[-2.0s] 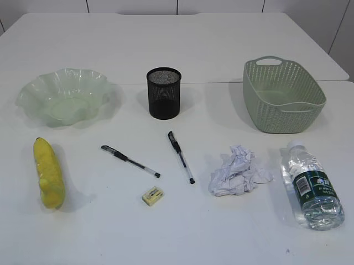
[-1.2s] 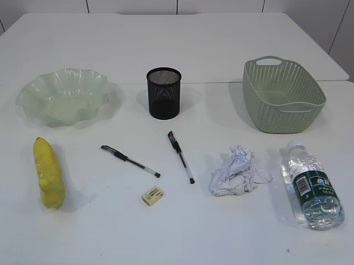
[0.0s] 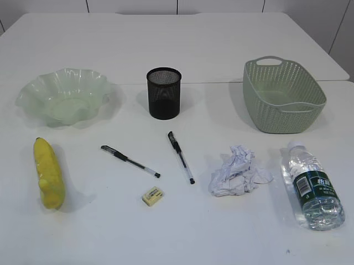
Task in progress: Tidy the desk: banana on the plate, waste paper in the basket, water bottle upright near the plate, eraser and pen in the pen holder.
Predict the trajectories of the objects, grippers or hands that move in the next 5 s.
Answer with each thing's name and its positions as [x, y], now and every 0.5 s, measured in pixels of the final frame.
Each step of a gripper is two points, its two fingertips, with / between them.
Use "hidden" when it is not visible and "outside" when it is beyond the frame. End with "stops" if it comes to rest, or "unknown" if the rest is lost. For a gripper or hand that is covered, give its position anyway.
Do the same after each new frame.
yellow banana: [49, 174] [49, 174] [49, 174] [49, 174] [49, 174] [49, 174] [48, 175] [39, 183] [34, 184] [35, 184] [37, 185]
robot's left gripper: outside outside outside outside [8, 126]/[32, 116] [25, 159]/[54, 146] [43, 168]/[70, 155] [33, 171]/[62, 160] [34, 166]/[63, 159] [39, 171]/[65, 167] [45, 174]/[62, 171]

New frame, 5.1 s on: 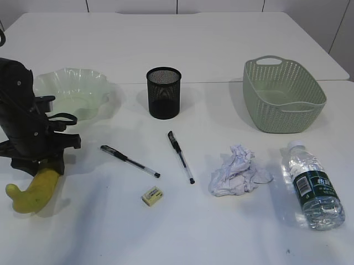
yellow banana: [38, 185] [51, 140] [56, 68] [63, 77] [71, 86] [76, 92] [76, 95] stops
robot's left gripper: [44, 174]/[62, 171] [57, 128]/[73, 124] [54, 59]/[66, 51] [66, 77]/[75, 67] [70, 84]/[79, 74] [68, 85]/[80, 72] [63, 75]/[77, 63] [31, 59]/[52, 52] [27, 77]/[49, 76] outside/[17, 121] outside
robot's right gripper: outside outside outside outside outside outside outside outside outside outside [328, 140]/[352, 138]

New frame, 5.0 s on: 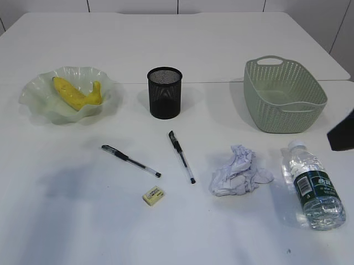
crumpled white paper: [238, 174] [238, 174] [238, 174] [238, 174] [238, 175] [240, 179] [244, 186] [250, 148] [262, 83] [301, 67] [288, 72]
robot's right gripper: [334, 144]/outside [263, 119]/[286, 123] [233, 136]/[254, 142] [236, 147]/[258, 154] [231, 154]/[256, 163] [229, 159]/[246, 166] [240, 170]/[249, 173] [242, 131]/[251, 133] [255, 63]/[265, 64] [302, 47]/[311, 49] [286, 53]/[294, 54]

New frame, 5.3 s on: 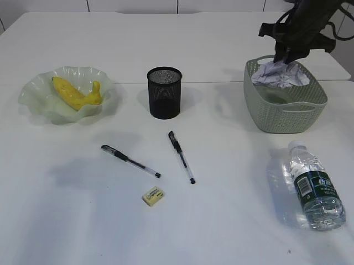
crumpled white paper: [279, 75] [277, 82] [275, 90] [274, 94] stops
water bottle with green label: [315, 188] [315, 188] [315, 188] [315, 188] [315, 188] [315, 188] [315, 188] [315, 188] [315, 188] [315, 187] [316, 173]
robot's right gripper: [278, 59]/[286, 61] [275, 67]/[291, 69] [273, 49]/[289, 51] [282, 55]/[300, 56] [299, 123]/[318, 123] [288, 151]/[317, 153] [289, 149]/[322, 150] [288, 161]/[321, 161] [287, 170]/[319, 170] [292, 170]/[314, 170] [293, 155]/[315, 154]

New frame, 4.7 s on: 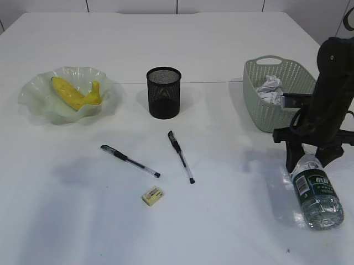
water bottle with green label: [315, 187] [313, 167] [286, 163] [221, 119] [199, 94] [179, 72] [179, 67] [180, 62] [180, 62] [179, 62] [167, 68]
robot's left gripper: outside outside outside outside outside outside outside/[8, 93] [39, 72]/[60, 75] [106, 56]/[120, 62] [133, 72]/[149, 85] [133, 73]/[149, 84]
robot's right gripper: [293, 170]/[314, 170] [288, 146]/[310, 145] [258, 146]/[277, 139] [190, 87]/[204, 83] [164, 41]/[174, 39] [162, 40]/[172, 38] [162, 29]/[172, 29] [163, 28]/[174, 25] [164, 29]/[174, 24] [164, 29]/[174, 24] [155, 32]/[165, 26]

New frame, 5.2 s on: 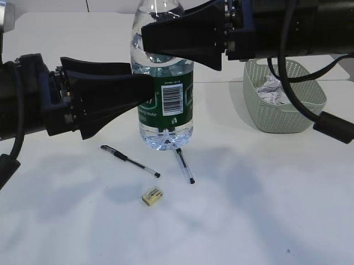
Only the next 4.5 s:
water bottle with green label: [163, 70] [144, 75] [132, 82] [130, 84] [122, 81] [104, 77] [74, 69] [47, 63] [27, 63] [24, 58]
robot's left gripper: [133, 74]/[150, 87] [143, 81]/[160, 97] [143, 82]/[160, 97] [145, 84]/[157, 96] [140, 84]/[154, 95] [117, 75]/[132, 82] [81, 67]/[96, 72] [48, 60]/[64, 63] [31, 64]/[49, 66] [31, 63]/[49, 66]
robot's right gripper: [145, 37]/[155, 29] [123, 39]/[134, 30] [106, 52]/[119, 41] [107, 53]/[120, 42] [106, 44]/[127, 32] [122, 70]/[143, 56] [162, 125]/[182, 108] [252, 158]/[275, 138] [284, 143]/[312, 123] [327, 130]/outside

